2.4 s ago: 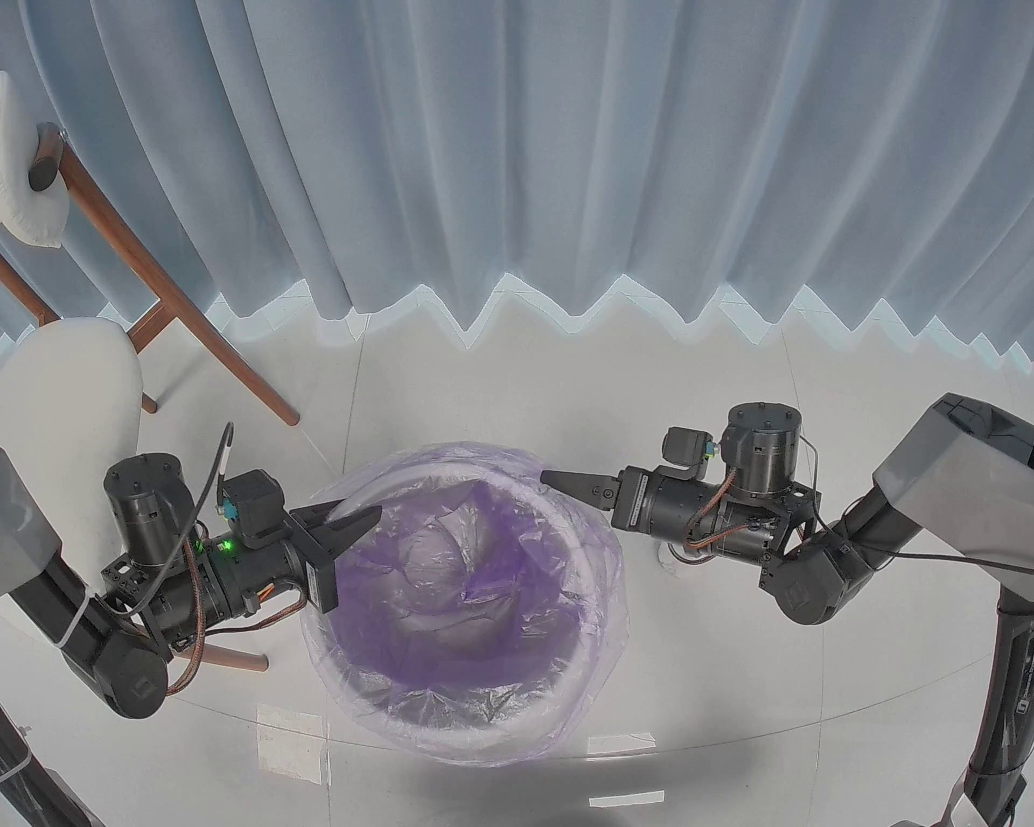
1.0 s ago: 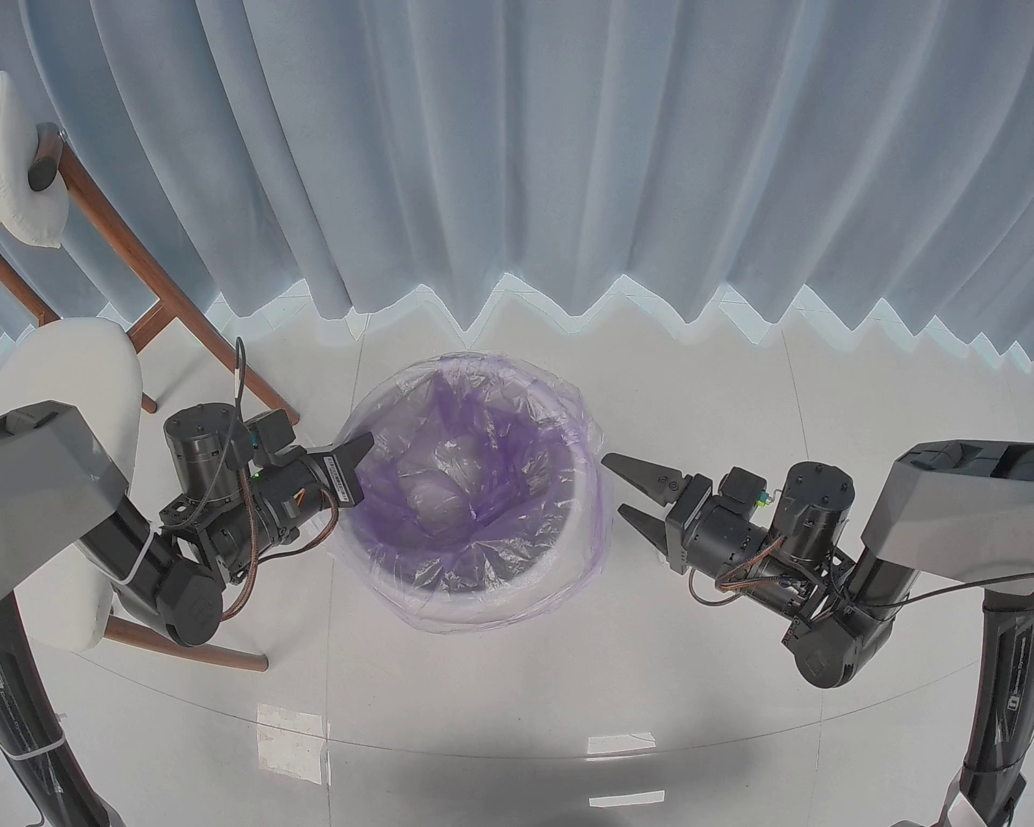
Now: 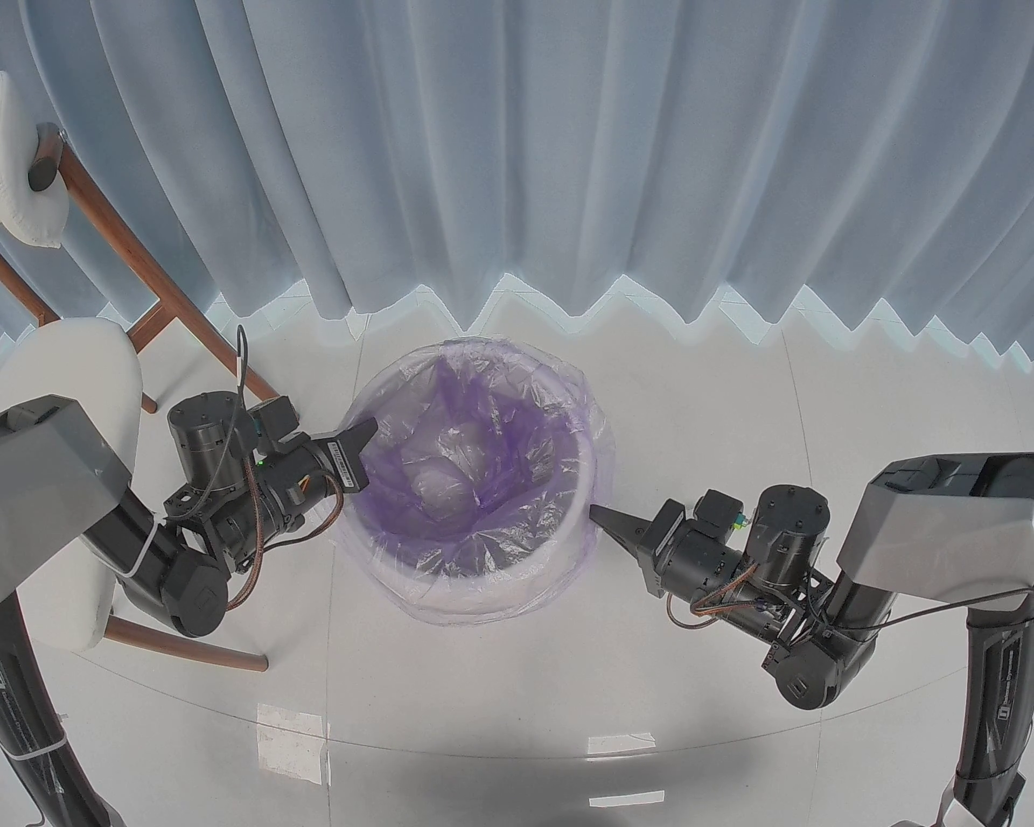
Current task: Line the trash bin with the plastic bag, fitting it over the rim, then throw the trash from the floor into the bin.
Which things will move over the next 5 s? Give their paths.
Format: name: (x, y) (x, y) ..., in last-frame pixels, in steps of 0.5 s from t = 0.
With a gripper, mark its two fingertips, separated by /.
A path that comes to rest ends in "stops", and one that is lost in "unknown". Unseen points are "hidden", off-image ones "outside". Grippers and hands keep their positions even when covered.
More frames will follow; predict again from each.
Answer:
white round trash bin: (470, 478) (470, 481) (465, 477) (459, 496) (468, 507) (476, 517) (480, 522) (480, 522) (467, 505) (415, 496) (395, 486)
purple plastic bag: (472, 480) (472, 483) (467, 480) (457, 499) (465, 509) (473, 519) (477, 523) (477, 523) (465, 507) (416, 497) (396, 488)
crumpled white paper: (690, 538) (690, 538) (690, 538) (690, 538) (690, 538) (690, 538) (690, 538) (690, 538) (681, 526) (637, 521) (631, 519)
robot's left gripper: (364, 425)/(372, 423) (364, 426)/(373, 424) (358, 420)/(367, 418) (364, 441)/(373, 441) (387, 471)/(395, 470) (390, 486)/(399, 486) (344, 489)/(409, 489) (245, 362)/(316, 355) (187, 312)/(253, 300) (161, 294)/(224, 281) (142, 269)/(200, 243)
robot's right gripper: (591, 515)/(592, 517) (598, 548)/(601, 550) (592, 548)/(613, 561) (624, 555)/(665, 576) (656, 508)/(691, 533) (658, 500)/(692, 525) (656, 505)/(690, 530) (660, 509)/(699, 532) (650, 483)/(706, 504) (648, 447)/(709, 449) (641, 501)/(698, 497)

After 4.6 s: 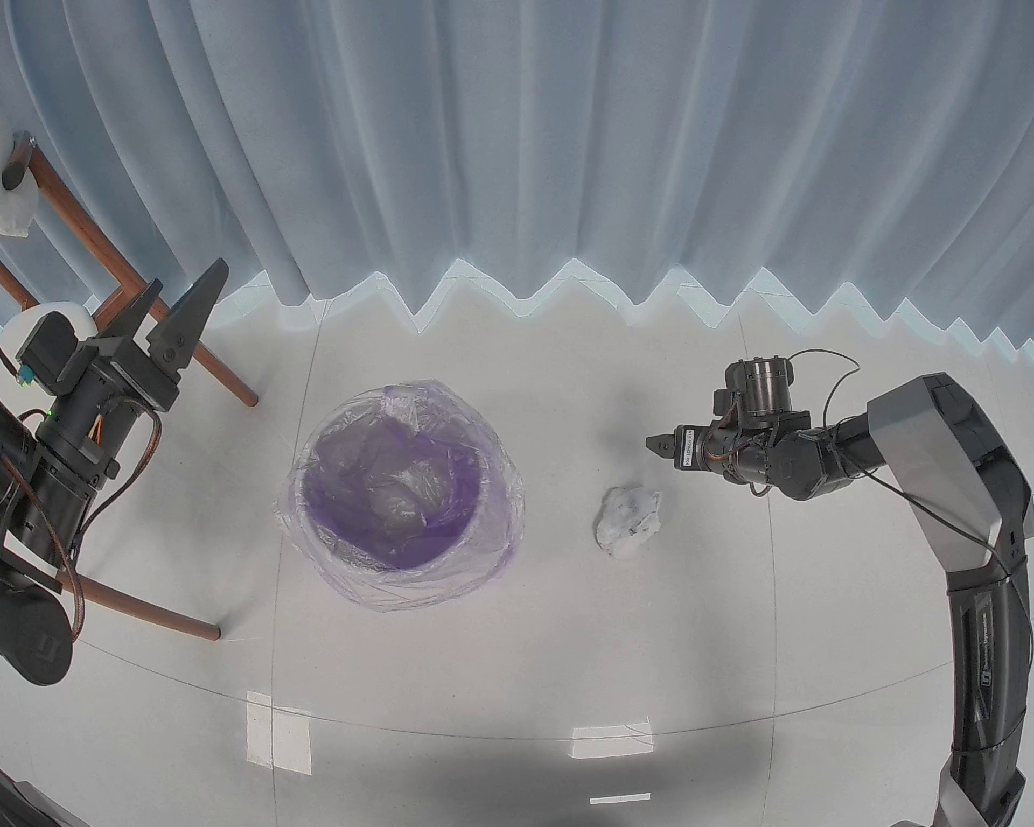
crumpled white paper: (627, 520) (632, 519) (645, 564) (667, 520) (665, 512) (664, 510) (664, 510) (664, 510) (661, 506) (660, 461) (611, 419)
robot's left gripper: (157, 284)/(219, 268) (137, 271)/(194, 245) (135, 279)/(192, 253) (143, 289)/(201, 264) (145, 290)/(203, 266) (144, 290)/(202, 266) (145, 298)/(203, 275) (146, 299)/(204, 276) (146, 298)/(204, 275) (146, 296)/(205, 273) (139, 291)/(197, 266)
robot's right gripper: (649, 446)/(709, 448) (641, 537)/(697, 531) (650, 635)/(707, 626) (737, 692)/(808, 674) (720, 630)/(790, 617) (652, 535)/(714, 528) (645, 512)/(702, 506) (636, 518)/(692, 512) (662, 519)/(667, 519) (672, 459)/(677, 459) (617, 427)/(623, 427)

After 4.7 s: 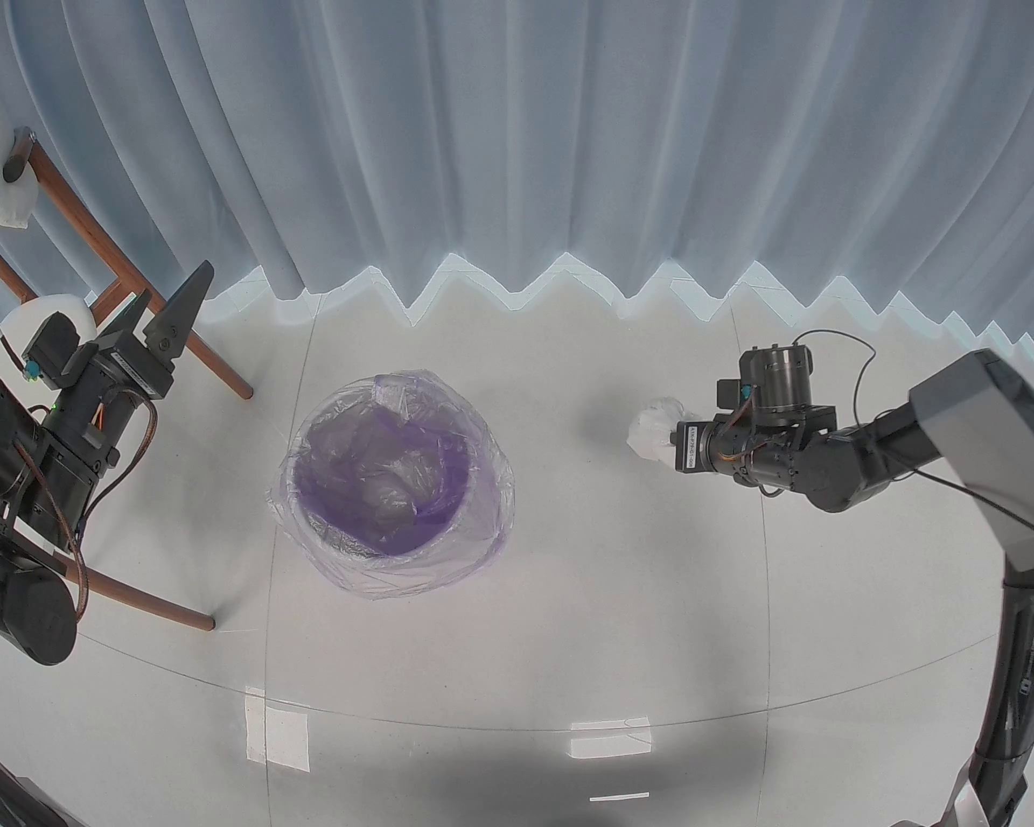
white round trash bin: (393, 485) (410, 485) (439, 486) (515, 485) (551, 491) stops
purple plastic bag: (394, 486) (411, 487) (439, 488) (512, 488) (545, 496) (545, 496) (546, 491) stops
crumpled white paper: (661, 433) (578, 410) (509, 397) (499, 420) (532, 426) (547, 455) (558, 484) (562, 502) stops
robot's left gripper: (147, 293)/(205, 270) (138, 308)/(195, 283) (123, 301)/(178, 274) (127, 288)/(182, 258) (134, 256)/(183, 215) (137, 268)/(186, 229) (136, 269)/(185, 231) (136, 277)/(191, 248) (103, 355)/(170, 356) (12, 539)/(72, 575) (44, 683)/(119, 727)
robot's right gripper: (675, 441)/(681, 440) (581, 422)/(588, 423) (525, 399)/(532, 400) (514, 430)/(520, 429) (546, 439)/(552, 438) (561, 473)/(567, 472) (533, 487)/(600, 477) (588, 395)/(664, 392) (826, 414)/(888, 407) (1008, 566)/outside (968, 695)/(1022, 660)

